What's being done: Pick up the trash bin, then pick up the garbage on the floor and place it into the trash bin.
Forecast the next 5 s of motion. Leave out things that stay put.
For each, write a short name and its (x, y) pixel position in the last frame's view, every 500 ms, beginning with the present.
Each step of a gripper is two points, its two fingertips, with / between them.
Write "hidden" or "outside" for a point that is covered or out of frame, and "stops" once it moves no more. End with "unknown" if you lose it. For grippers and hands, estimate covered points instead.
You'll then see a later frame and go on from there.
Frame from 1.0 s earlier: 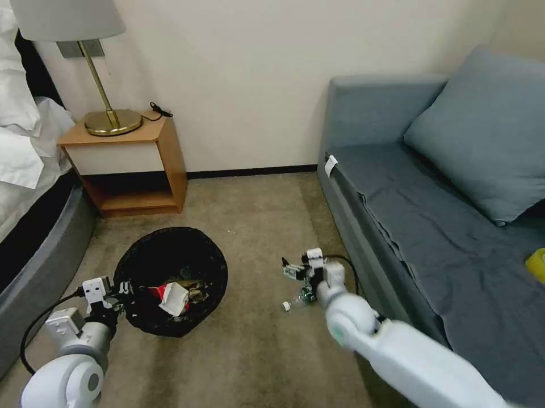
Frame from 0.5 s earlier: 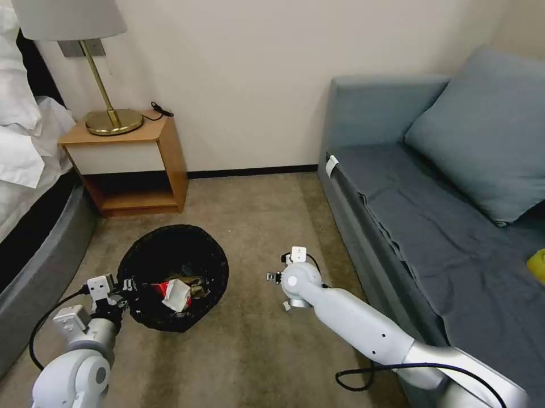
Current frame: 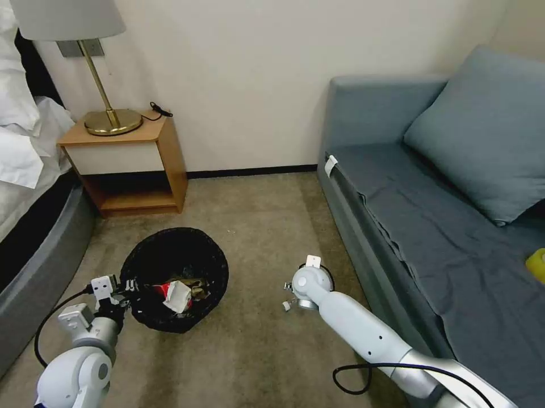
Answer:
black-lined trash bin: (175, 280) (166, 280) (166, 281) (166, 281) (171, 285) (180, 290) (198, 299) (209, 303) (213, 305) (211, 312) (207, 312)
clear plastic bottle with green label: (305, 297) (305, 297) hidden hidden hidden (267, 208) (210, 241) (200, 280) (229, 299) (227, 307) (220, 305)
robot's left gripper: (135, 272)/(136, 272) (126, 273)/(127, 273) (127, 273)/(128, 273) (126, 274)/(127, 274) (130, 276)/(131, 275) (141, 280)/(142, 280) (161, 287)/(162, 287) (169, 292)/(170, 292) (175, 294)/(176, 294) (176, 310)/(177, 309) (170, 322)/(171, 321)
robot's right gripper: (317, 294)/(290, 287) (318, 301)/(291, 295) (317, 299)/(299, 295) (310, 296)/(305, 295) (308, 277)/(306, 277) (265, 222)/(264, 222) (218, 259)/(217, 260) (215, 296)/(214, 298) (238, 286)/(223, 304) (272, 255)/(244, 285) (292, 259)/(262, 287)

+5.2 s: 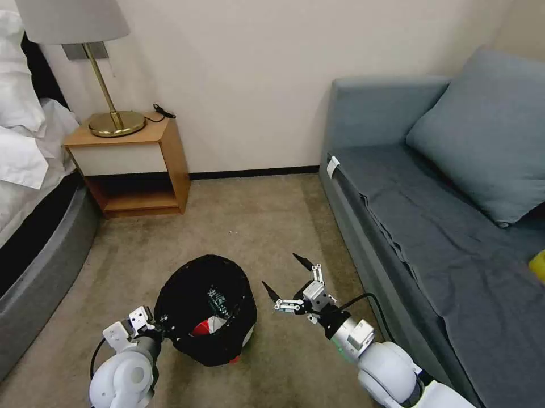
robot's left gripper: (171, 320)/(172, 320) (166, 311)/(180, 303) (149, 300)/(183, 285) (134, 255)/(177, 252) (132, 256)/(178, 252) (132, 278)/(177, 269) (148, 278)/(193, 270) (162, 278)/(208, 276) stops
robot's right gripper: (296, 256)/(265, 283) (303, 253)/(271, 279) (310, 243)/(277, 267) (345, 221)/(307, 232) (381, 220)/(340, 226) (385, 241)/(342, 245) (385, 250)/(341, 253) (383, 252)/(338, 256) stops

